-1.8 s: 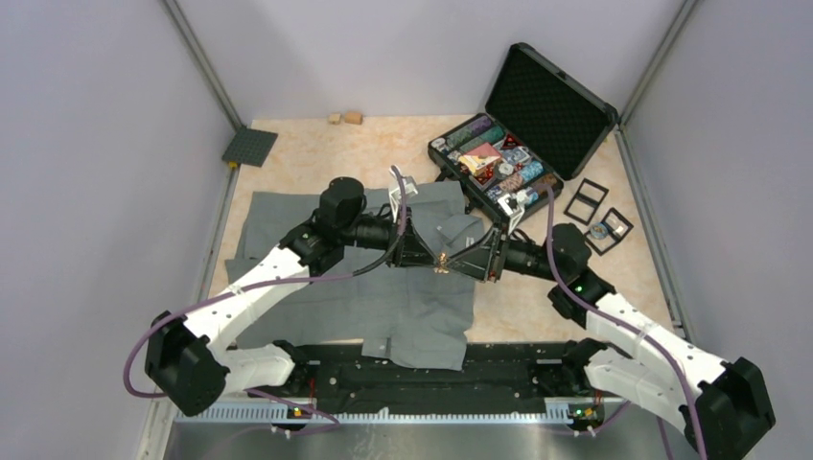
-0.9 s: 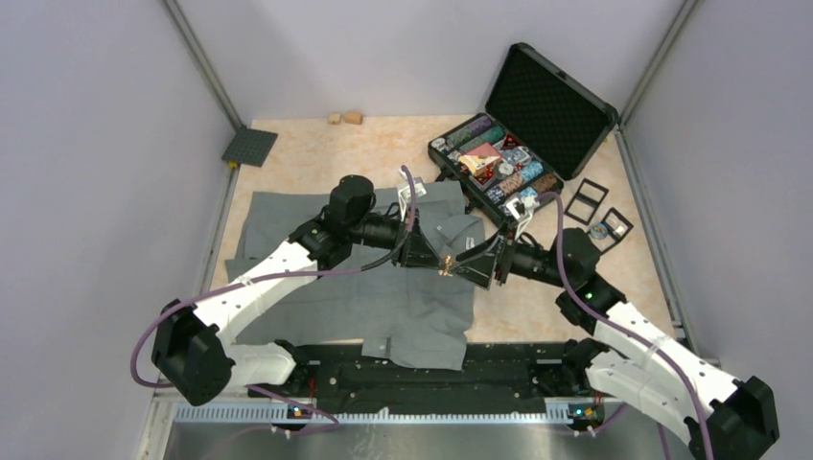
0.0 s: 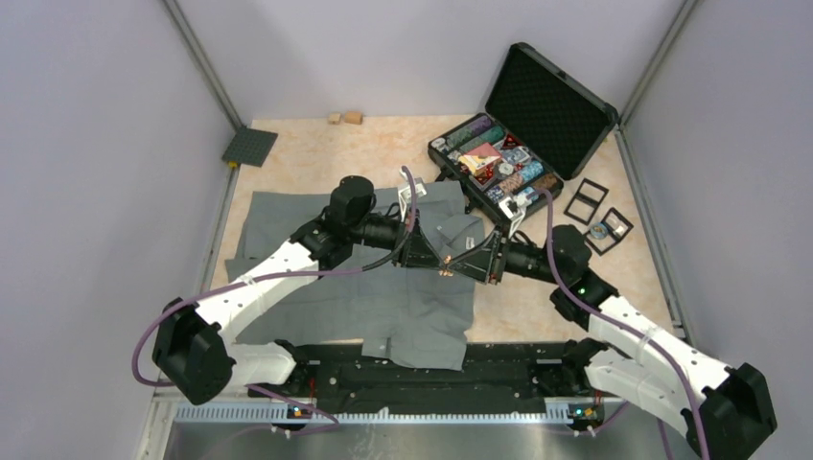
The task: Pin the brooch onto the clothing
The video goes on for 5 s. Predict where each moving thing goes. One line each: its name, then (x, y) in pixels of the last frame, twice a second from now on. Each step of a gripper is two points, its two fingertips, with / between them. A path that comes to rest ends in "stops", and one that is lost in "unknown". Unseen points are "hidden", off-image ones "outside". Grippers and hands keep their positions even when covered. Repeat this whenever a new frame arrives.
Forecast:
gold brooch: (446, 267) (446, 267) (448, 267) (427, 271) (409, 280) (403, 281) (401, 279) (399, 280) (399, 290) (403, 296) (409, 296)
robot's left gripper: (446, 266)/(446, 266) (446, 266)/(446, 266) (445, 265)/(445, 265) (425, 249)/(425, 249) (405, 282)/(405, 282) (400, 282)/(400, 282) (398, 280)/(398, 280) (397, 280)/(397, 280) (396, 293)/(396, 293) (399, 299)/(399, 299) (404, 298)/(404, 298)
robot's right gripper: (447, 264)/(449, 262) (446, 266)/(449, 261) (453, 271)/(459, 256) (459, 259)/(474, 251) (455, 291)/(470, 289) (427, 297)/(441, 294) (416, 302)/(430, 297) (417, 302)/(417, 302) stops

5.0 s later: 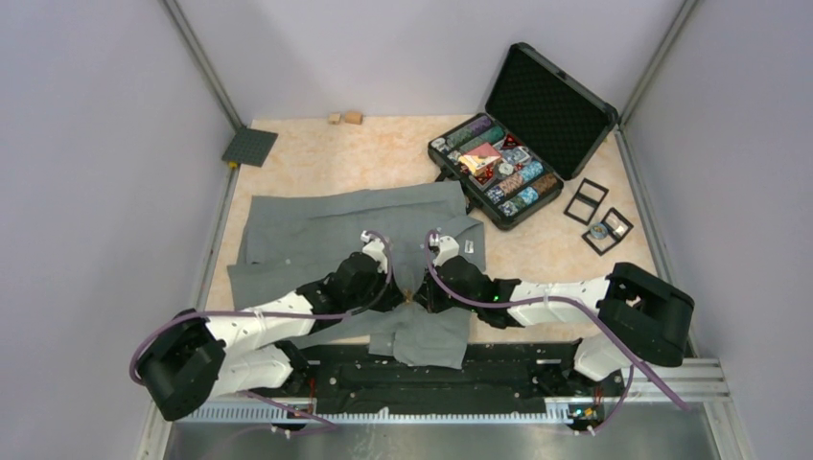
robot's left gripper: (404, 298)/(404, 298) (405, 297)/(405, 297) (406, 297)/(406, 297) (406, 297)/(406, 297) (405, 300)/(405, 300) (402, 297)/(402, 297) (402, 294)/(402, 294) (407, 300)/(407, 300) (405, 300)/(405, 300) (410, 305)/(410, 305) (412, 312)/(412, 312)
robot's right gripper: (413, 297)/(413, 297) (414, 297)/(414, 297) (414, 297)/(414, 297) (413, 298)/(413, 298) (410, 307)/(410, 307) (411, 309)/(411, 309) (415, 307)/(415, 307) (420, 301)/(420, 301) (423, 302)/(430, 299) (425, 301)/(436, 297) (427, 307)/(432, 305)

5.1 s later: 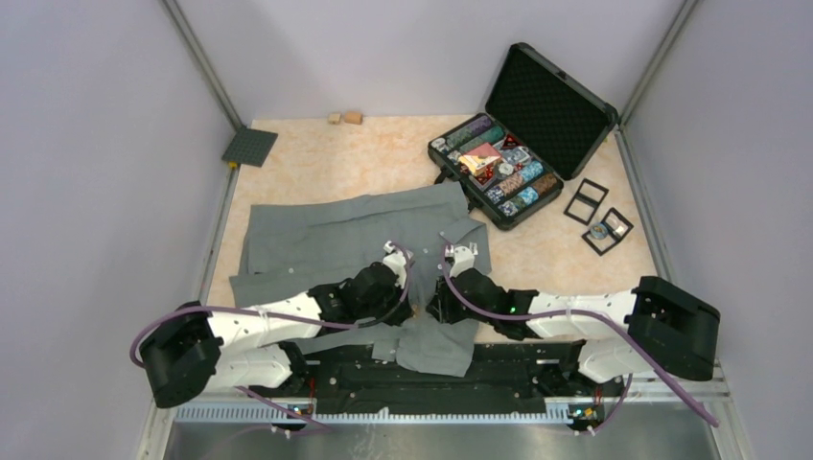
robot's left gripper: (412, 313)/(412, 313) (415, 311)/(415, 311) (415, 309)/(415, 309) (416, 309)/(416, 309) (415, 310)/(415, 310) (412, 309)/(412, 309) (414, 308)/(414, 308) (415, 307)/(415, 307) (416, 306)/(416, 306) (416, 301)/(416, 301) (412, 296)/(412, 296)
robot's right gripper: (426, 307)/(432, 305) (427, 307)/(427, 307) (427, 307)/(427, 307) (425, 310)/(425, 310) (421, 316)/(421, 316) (418, 319)/(419, 318) (419, 305)/(437, 296) (428, 317)/(442, 310) (429, 317)/(429, 317) (427, 317)/(427, 317) (433, 304)/(445, 299)

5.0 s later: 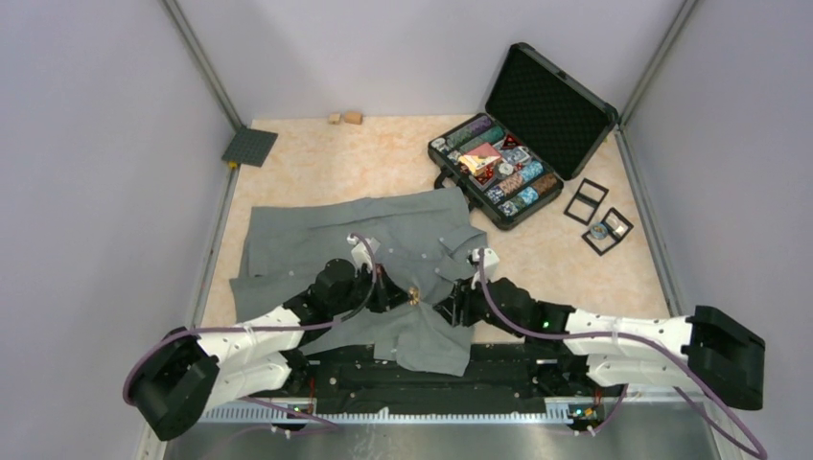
robot's right gripper: (434, 304)/(447, 299) (443, 303)/(453, 297) (435, 310)/(440, 305) (427, 309)/(430, 306) (425, 308)/(426, 307) (422, 306)/(422, 306) (421, 306)/(421, 306) (421, 302)/(421, 302) (424, 297)/(424, 297) (428, 296)/(428, 296) (439, 287)/(445, 284)

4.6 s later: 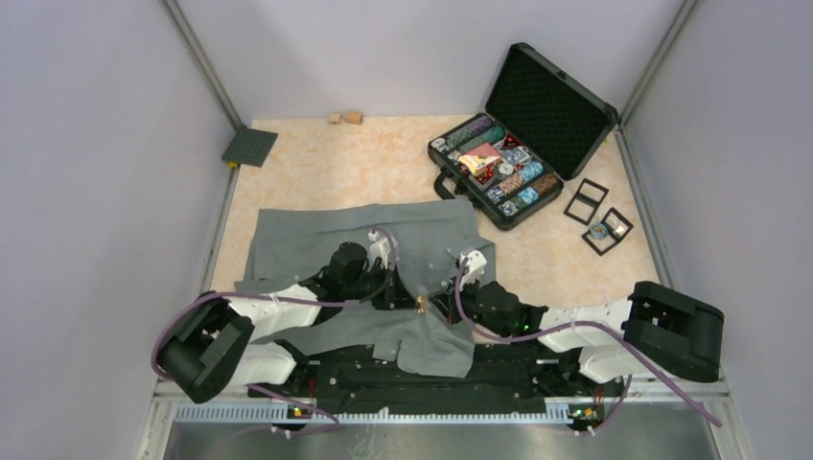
robot's left gripper: (419, 305)/(419, 305) (413, 297)/(421, 298) (387, 265)/(410, 270) (340, 232)/(366, 231) (302, 224)/(331, 219) (296, 222)/(325, 218) (296, 221)/(325, 217) (297, 221)/(326, 217) (299, 221)/(328, 217) stops
robot's right gripper: (429, 296)/(429, 296) (445, 281)/(459, 277) (471, 261)/(499, 259) (496, 240)/(525, 243) (550, 223)/(576, 236) (583, 226)/(603, 240) (591, 221)/(611, 230) (589, 229)/(608, 236) (594, 229)/(604, 233) (603, 224)/(603, 224) (599, 220)/(599, 220)

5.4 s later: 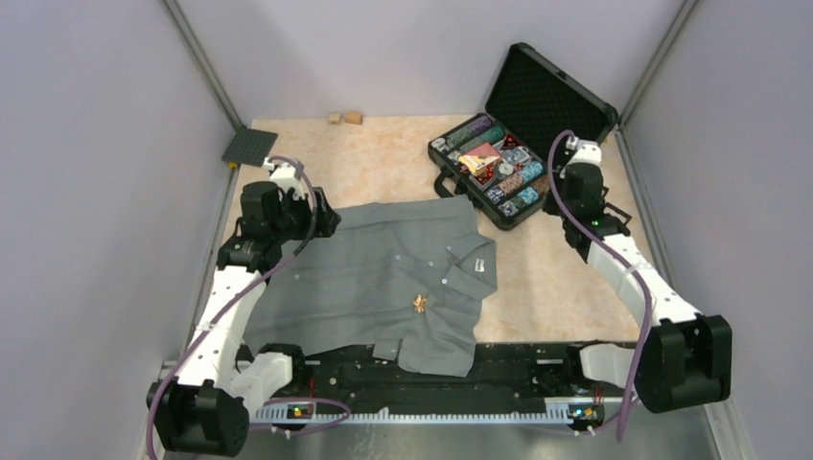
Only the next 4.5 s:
round silvery brooch: hidden (452, 217) (404, 237) (394, 240) (394, 240) (392, 238) (390, 236) stops
robot's left gripper: (312, 218)/(339, 217) (338, 213)/(359, 217) (381, 230)/(388, 240) (390, 243)/(391, 246) (391, 247)/(392, 247) (390, 244)/(390, 245) stops
robot's right gripper: (548, 193)/(548, 193) (428, 221)/(428, 221) (399, 239)/(399, 239) (395, 238)/(395, 238) (395, 239)/(395, 239) (392, 246)/(395, 230) (391, 240)/(393, 231) stops

